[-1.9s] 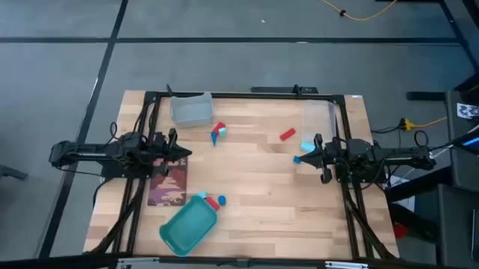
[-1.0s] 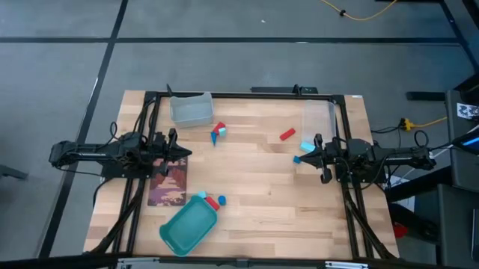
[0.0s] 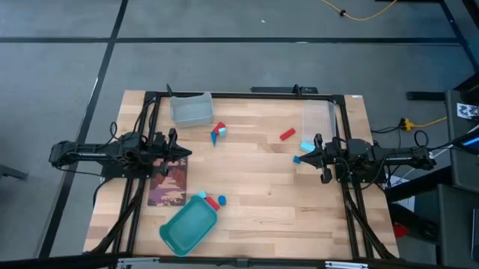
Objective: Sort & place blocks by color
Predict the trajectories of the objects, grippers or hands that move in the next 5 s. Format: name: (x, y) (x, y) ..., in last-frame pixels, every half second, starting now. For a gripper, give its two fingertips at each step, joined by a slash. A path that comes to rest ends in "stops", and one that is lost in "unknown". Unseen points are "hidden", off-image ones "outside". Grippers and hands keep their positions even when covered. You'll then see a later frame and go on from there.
robot's right gripper: (299, 159)/(299, 159) (299, 159)/(299, 159) (299, 159)/(299, 159) (299, 159)/(299, 159) (299, 159)/(299, 159) (299, 159)/(299, 159) (314, 145)/(314, 145) (334, 118)/(333, 118) (309, 126)/(308, 124) (304, 153)/(312, 151) (301, 167)/(313, 165)

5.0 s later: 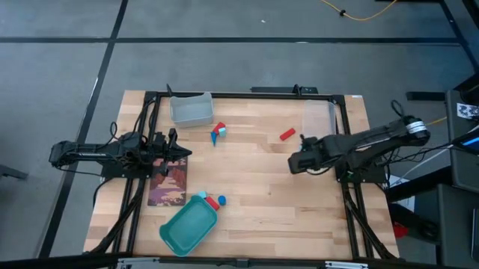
robot's right gripper: (301, 167)/(313, 165) (296, 167)/(303, 157) (294, 168)/(298, 158) (295, 168)/(299, 159) (296, 166)/(298, 161) (297, 162)/(298, 159) (296, 162)/(296, 162) (298, 163)/(298, 163) (294, 153)/(294, 153) (308, 119)/(308, 119) (328, 117)/(328, 117)

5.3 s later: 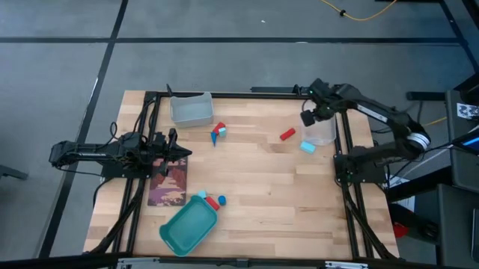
robot's right gripper: (318, 118)/(318, 118) (317, 121)/(317, 121) (314, 123)/(314, 123) (314, 122)/(317, 117) (294, 108)/(301, 102) (286, 124)/(287, 118) (282, 150)/(279, 138) (280, 144)/(279, 139) (280, 143)/(280, 143) (281, 150)/(281, 150) (292, 153)/(292, 153)

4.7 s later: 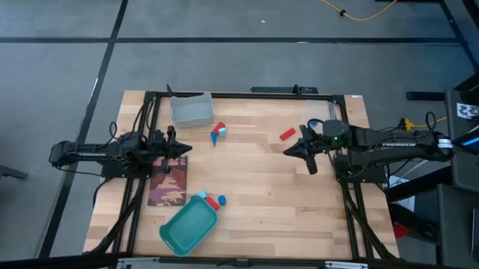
robot's left gripper: (193, 148)/(193, 148) (193, 147)/(193, 147) (188, 136)/(188, 136) (186, 119)/(186, 119) (191, 125)/(192, 130) (194, 114)/(199, 119) (190, 124)/(198, 125) (204, 135)/(212, 136) (209, 136)/(217, 136) stops
robot's right gripper: (284, 154)/(284, 154) (293, 152)/(293, 152) stops

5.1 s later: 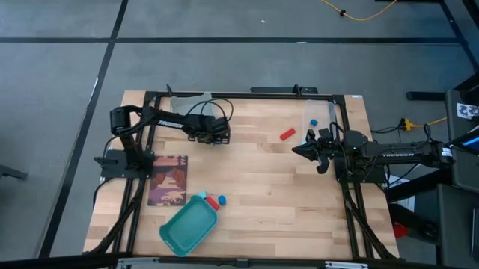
blue triangular block: (213, 137) hidden hidden (217, 152) (216, 160) (223, 158) (227, 158) (228, 160) (228, 160) (228, 160) (232, 158)
robot's left gripper: (210, 139)/(216, 139) (208, 141)/(210, 141) (205, 131)/(207, 132) (218, 159)/(218, 161) (221, 165)/(221, 166) (230, 159)/(229, 160) (230, 161)/(230, 162) (230, 163)/(230, 164) (230, 163)/(229, 164) (231, 161)/(230, 163) (227, 150)/(225, 152)
robot's right gripper: (292, 150)/(292, 150) (292, 150)/(292, 150) (294, 147)/(293, 147) (284, 143)/(284, 142) (260, 153)/(259, 149) (246, 159)/(242, 146) (238, 166)/(231, 151) (233, 168)/(227, 154) (231, 163)/(228, 155) (231, 163)/(228, 155) (235, 161)/(232, 153)

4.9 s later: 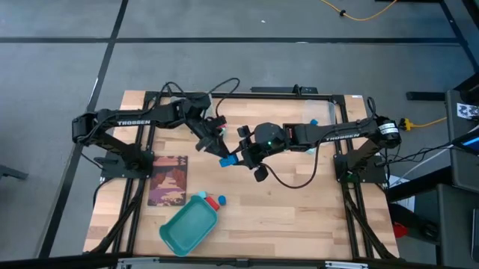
blue triangular block: (228, 161) (247, 147) (265, 132) (288, 115) hidden hidden hidden hidden hidden hidden (311, 125)
robot's left gripper: (229, 153)/(227, 156) (218, 127)/(218, 134) (217, 109)/(216, 117) (218, 116)/(218, 124) stops
robot's right gripper: (233, 163)/(230, 156) (266, 141)/(265, 133) (278, 131)/(279, 125) (279, 128)/(280, 121) (321, 115)/(328, 112) (316, 131)/(321, 128) (309, 125)/(314, 122) (309, 122)/(314, 119) (308, 122)/(315, 119) (312, 115)/(321, 110) (294, 114)/(298, 108)

